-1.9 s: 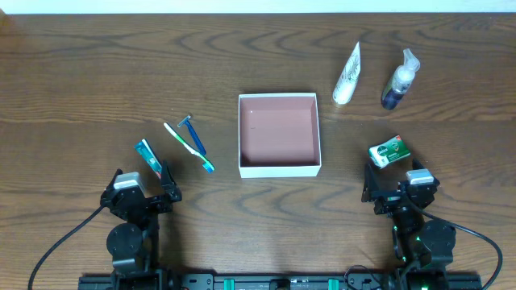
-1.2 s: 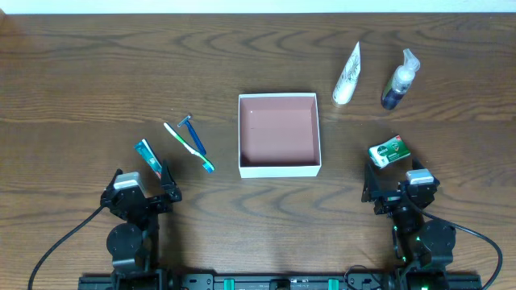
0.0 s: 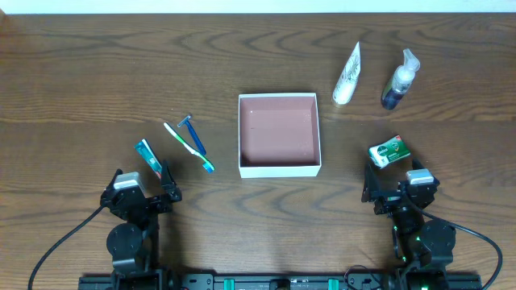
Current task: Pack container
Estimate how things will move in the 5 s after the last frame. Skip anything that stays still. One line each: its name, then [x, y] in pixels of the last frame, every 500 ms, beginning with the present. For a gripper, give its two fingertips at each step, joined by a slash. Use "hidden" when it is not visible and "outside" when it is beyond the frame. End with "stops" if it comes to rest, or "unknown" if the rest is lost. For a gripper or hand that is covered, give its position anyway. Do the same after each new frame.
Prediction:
white cosmetic tube: [347, 77] [347, 77] [347, 77] [347, 77] [347, 77] [347, 77] [347, 77] [347, 77] [347, 77] [347, 77] [374, 62]
robot's right gripper: [368, 165]/[411, 160] [370, 162]/[414, 157] [366, 156]/[411, 145] [366, 73]/[411, 63] [343, 67]/[383, 62] [317, 65]/[362, 54] [336, 47]/[383, 46] [339, 56]/[375, 60] [353, 55]/[359, 55] [356, 55]/[356, 55] [387, 43]/[387, 43]

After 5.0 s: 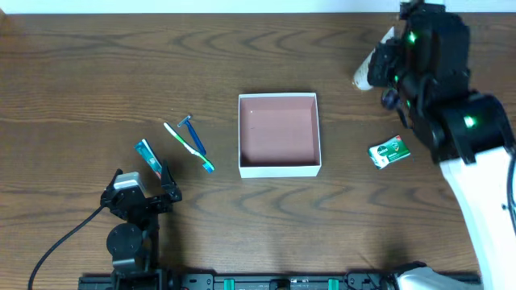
white cosmetic tube: [374, 62] [315, 86] [265, 98] [260, 101] stops
robot's right gripper: [387, 43]/[387, 43] [318, 64]/[318, 64] [270, 84]/[270, 84] [259, 81]/[259, 81] [260, 79]/[260, 79] [258, 88]/[265, 88] [242, 85]/[258, 82] [239, 85]/[255, 79] [257, 80]/[272, 75] [260, 84]/[262, 83] [259, 81]/[259, 81]

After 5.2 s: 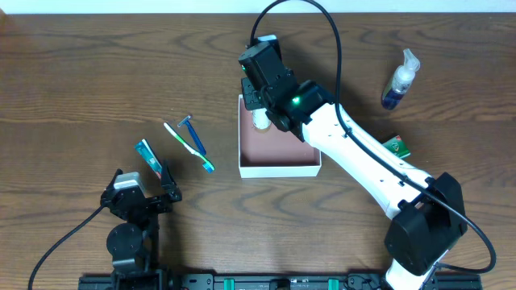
robot's right gripper: [259, 80]/[259, 80] [259, 81]/[259, 81] [257, 81]/[257, 81] [256, 80]/[256, 80] [250, 84]/[250, 84] [251, 84]/[251, 84] [253, 84]/[253, 84] [254, 83]/[254, 83] [253, 81]/[253, 81] [251, 81]/[251, 81] [236, 76]/[261, 77]

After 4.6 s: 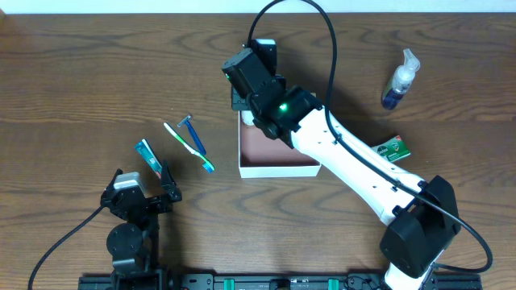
clear pump bottle with blue liquid: [401, 81] [401, 81] [401, 81] [401, 81] [401, 81] [401, 81] [400, 81] [397, 84] [368, 72] [318, 72] [279, 100]
robot's right gripper: [250, 81]/[250, 81] [235, 75]/[262, 77] [273, 43]/[317, 46] [386, 30]/[433, 39] [410, 34]/[456, 39] [391, 56]/[425, 58] [392, 63]/[413, 64] [399, 63]/[405, 63] [388, 54]/[394, 53] [300, 49]/[306, 45] [277, 81]/[283, 77]

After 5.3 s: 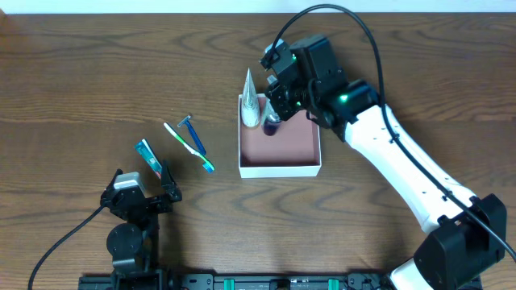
robot's right gripper: [268, 90]/[273, 87] [265, 93]/[271, 90] [263, 97]/[268, 93] [256, 101]/[269, 92] [252, 102]/[272, 88] [261, 87]/[286, 71] [304, 109]/[344, 103] [361, 131]/[403, 148] [377, 155]/[404, 184] [381, 140]/[405, 171] [379, 138]/[400, 167]

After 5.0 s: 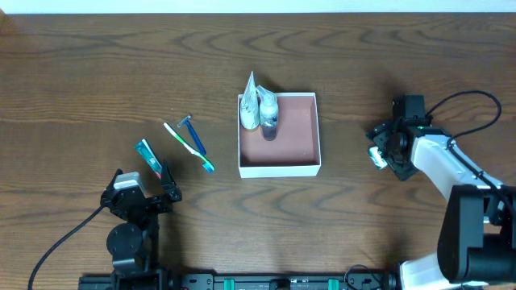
green and white soap box: [389, 151] [389, 152] [376, 136] [356, 113] [306, 124] [268, 135] [261, 139] hidden hidden hidden hidden
robot's right gripper: [379, 139]/[400, 167] [389, 145]/[398, 159] [370, 141]/[381, 151] [349, 105]/[362, 109] [279, 124]/[295, 122] [257, 131]/[274, 131] [254, 136]/[271, 137] [254, 138]/[272, 140] [251, 138]/[275, 140] [250, 138]/[275, 140] [257, 139]/[282, 140]

